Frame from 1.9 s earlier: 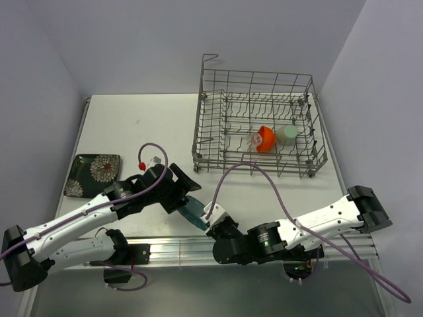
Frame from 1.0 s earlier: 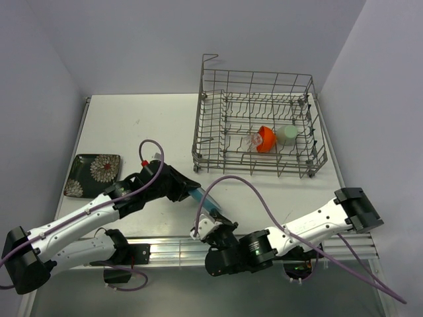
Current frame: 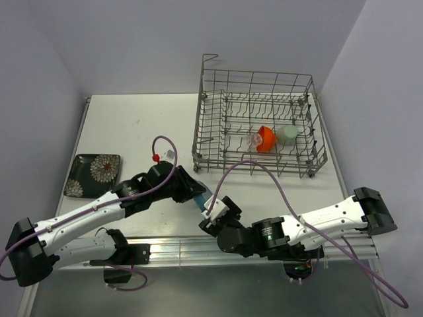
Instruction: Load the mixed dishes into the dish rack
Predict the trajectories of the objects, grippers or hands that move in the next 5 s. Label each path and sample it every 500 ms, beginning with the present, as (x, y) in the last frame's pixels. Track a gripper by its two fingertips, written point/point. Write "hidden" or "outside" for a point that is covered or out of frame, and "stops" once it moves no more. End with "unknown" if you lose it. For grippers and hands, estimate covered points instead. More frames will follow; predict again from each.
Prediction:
teal round plate: (198, 194) (198, 192) (198, 191) (199, 194) (207, 188) (218, 176) (236, 158) (273, 101) (269, 82) hidden hidden
robot's left gripper: (201, 192)/(205, 190) (201, 194)/(204, 191) (199, 194)/(202, 192) (196, 202)/(207, 195) (174, 198)/(189, 189) (157, 195)/(170, 185) (165, 197)/(179, 188) (175, 200)/(188, 191) (181, 204)/(195, 197) stops
robot's right gripper: (205, 214)/(219, 199) (200, 213)/(215, 199) (204, 207)/(210, 202) (213, 203)/(215, 202) (223, 203)/(226, 201) (225, 197)/(230, 194) (252, 157)/(257, 156) (293, 101)/(298, 102) (276, 86)/(281, 86) (269, 81)/(273, 80) (266, 84)/(270, 83)

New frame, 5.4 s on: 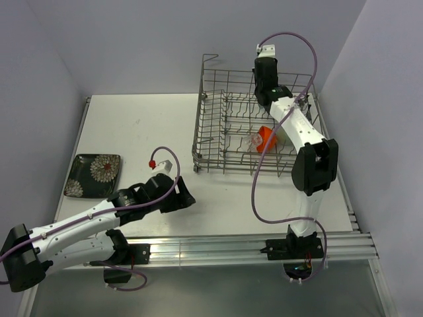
robot's left gripper: (179, 204)/(194, 200) (170, 189)/(186, 184) (151, 174)/(169, 167) (143, 177)/(162, 169) (122, 173)/(136, 163) (113, 167)/(123, 160) (112, 166)/(122, 160) (116, 168)/(125, 161) (117, 168)/(126, 162) (115, 170)/(123, 163) (120, 172)/(127, 165)
robot's right gripper: (266, 82)/(270, 81) (262, 87)/(265, 87) (256, 97)/(260, 97) (242, 96)/(264, 94) (197, 94)/(222, 92) (133, 146)/(154, 142) (116, 169)/(132, 166) (111, 184)/(122, 183) (109, 184)/(115, 184) (124, 185)/(124, 185) (118, 175)/(118, 175)

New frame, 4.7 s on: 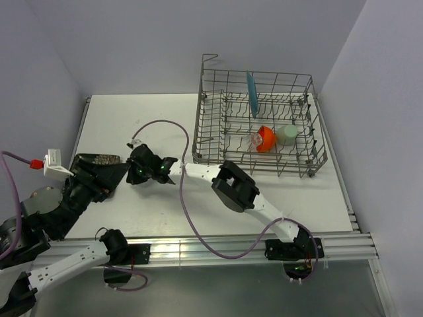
black square floral plate: (91, 176) (91, 176) (91, 176) (91, 176) (91, 176) (91, 176) (87, 177) (82, 179) (100, 176) (125, 175) (134, 173)
robot's left gripper: (119, 172)/(128, 163) (123, 170)/(133, 160) (110, 137)/(129, 122) (103, 155)/(123, 150) (104, 170)/(123, 170) (105, 174)/(123, 174) (98, 176)/(112, 176) (102, 178)/(102, 178) (127, 172)/(127, 172) (147, 177)/(147, 177) (155, 173)/(155, 173)
robot's right gripper: (127, 181)/(127, 181) (144, 186)/(144, 186) (158, 202)/(158, 202) (179, 210)/(179, 210) (194, 213)/(194, 213) (207, 210)/(207, 210) (210, 211)/(210, 211) (213, 207)/(213, 207) (213, 207)/(213, 207) (213, 208)/(213, 208) (217, 207)/(217, 207)

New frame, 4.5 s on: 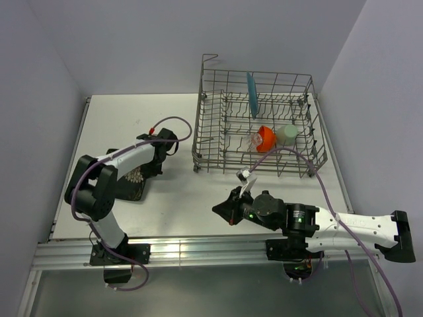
black square floral plate: (125, 175) (134, 173) (144, 171) (148, 170) (148, 170) (148, 170) (153, 175) (166, 189) stops
robot's left gripper: (147, 177)/(147, 177) (155, 173)/(155, 173) (159, 158)/(171, 156) (132, 152)/(144, 146) (122, 157)/(133, 150) (120, 157)/(130, 151) (127, 166)/(136, 161) (143, 179)/(151, 172) (146, 190)/(154, 183) (138, 171)/(147, 164) (139, 178)/(147, 171)
robot's right gripper: (213, 208)/(213, 208) (217, 207)/(217, 207) (217, 208)/(217, 208) (208, 209)/(209, 209) (185, 213)/(198, 212) (181, 213)/(192, 212) (181, 210)/(194, 210) (181, 210)/(194, 212) (179, 205)/(188, 210) (177, 203)/(185, 207) (171, 200)/(179, 204)

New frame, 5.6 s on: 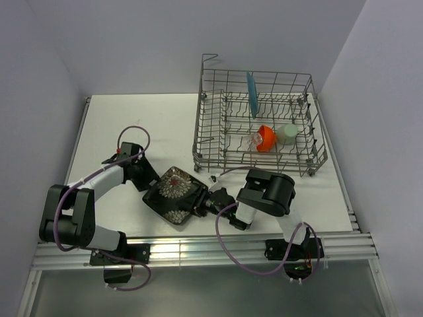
black square floral plate: (175, 196) (176, 198) (176, 214) (183, 213) (185, 213) (180, 204) (188, 180) (220, 130) (282, 74) (293, 65) (292, 57)
robot's left gripper: (152, 187)/(160, 180) (149, 190)/(158, 183) (144, 190)/(153, 182) (134, 176)/(143, 168) (130, 174)/(140, 166) (128, 174)/(138, 166) (125, 171)/(135, 163) (131, 169)/(141, 162) (136, 168)/(146, 162) (142, 167)/(152, 161) (149, 165)/(159, 160)
robot's right gripper: (177, 202)/(180, 206) (181, 207)/(182, 208) (182, 223)/(184, 223) (190, 220)/(192, 220) (194, 218)/(196, 217) (189, 213)/(191, 211) (195, 192)/(198, 190) (225, 141)/(228, 139) (285, 91)/(290, 92) (299, 80)/(303, 81) (299, 63)/(302, 63)

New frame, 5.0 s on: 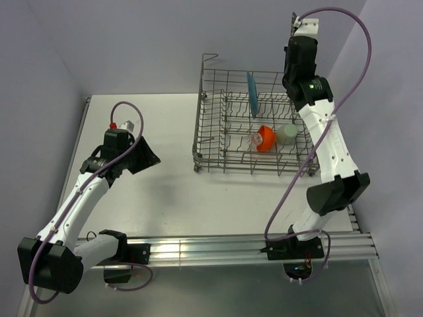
black square floral plate: (292, 56) (284, 65) (279, 77) (277, 84) (276, 86) (274, 89) (272, 94) stops
robot's left gripper: (149, 165)/(159, 160) (150, 166)/(160, 162) (152, 167)/(162, 163) (152, 170)/(162, 166) (152, 170)/(162, 166) (152, 170)/(162, 166) (152, 170)/(162, 166) (152, 171)/(162, 167) (153, 171)/(163, 167) (154, 171)/(164, 167) (157, 173)/(168, 169)
robot's right gripper: (298, 63)/(302, 63) (287, 67)/(290, 67) (284, 80)/(287, 79) (281, 89)/(284, 89) (281, 91)/(284, 91) (278, 99)/(281, 99) (275, 101)/(278, 101) (271, 102)/(282, 102) (268, 104)/(287, 104) (269, 102)/(289, 102) (270, 106)/(290, 106)

